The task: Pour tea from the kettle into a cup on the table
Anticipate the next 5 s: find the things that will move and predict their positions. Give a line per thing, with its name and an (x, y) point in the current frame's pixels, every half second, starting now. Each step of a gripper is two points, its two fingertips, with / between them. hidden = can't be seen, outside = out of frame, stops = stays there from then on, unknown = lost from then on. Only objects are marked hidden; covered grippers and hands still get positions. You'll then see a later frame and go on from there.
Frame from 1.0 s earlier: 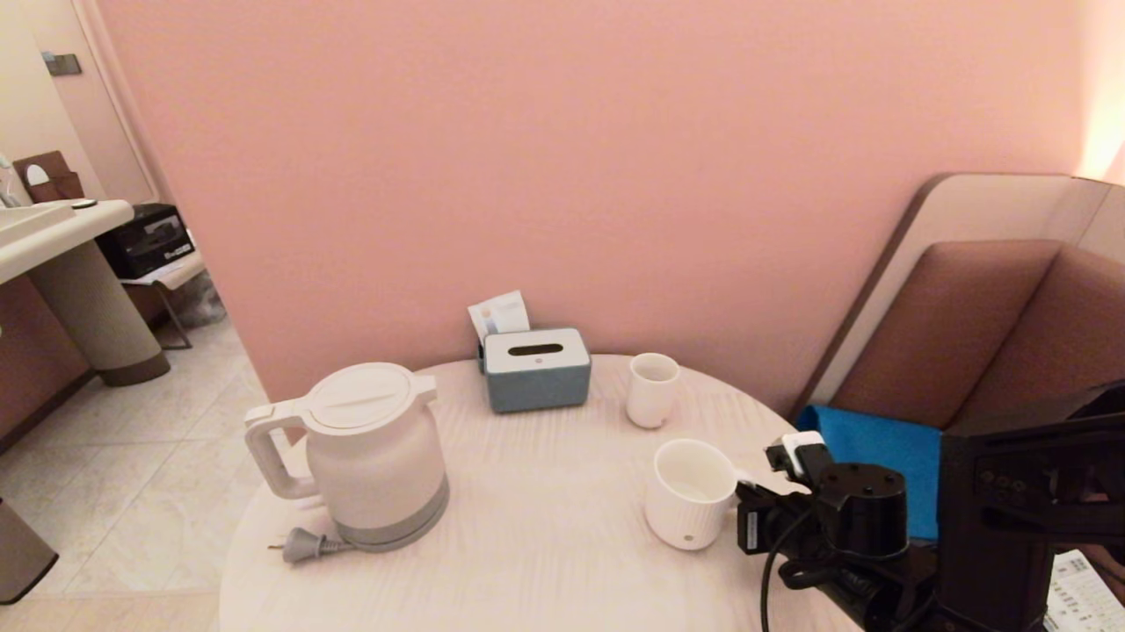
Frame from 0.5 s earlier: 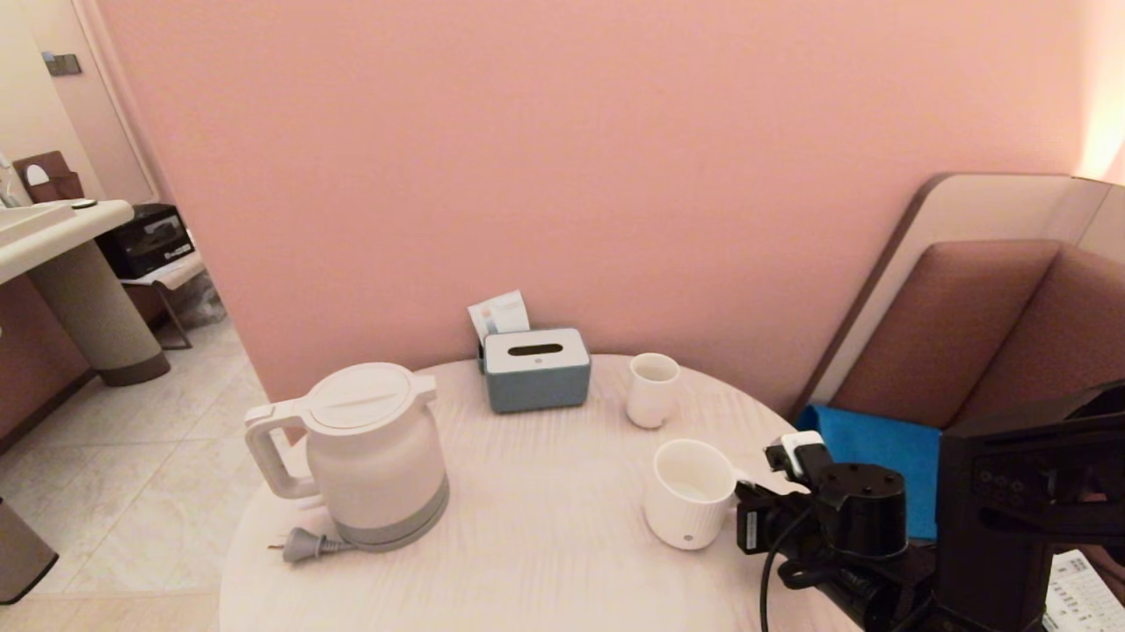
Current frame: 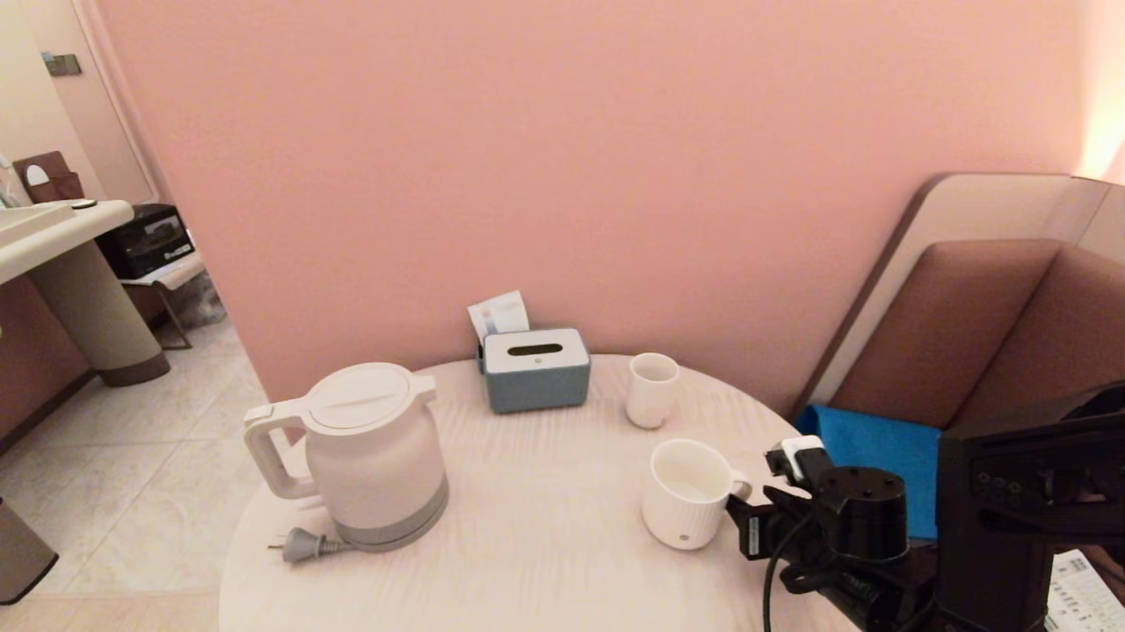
robot's right gripper: (726, 488)/(764, 482) (723, 493)/(784, 483) (775, 452)/(857, 436) (956, 405)/(1085, 390) outside outside outside outside stops

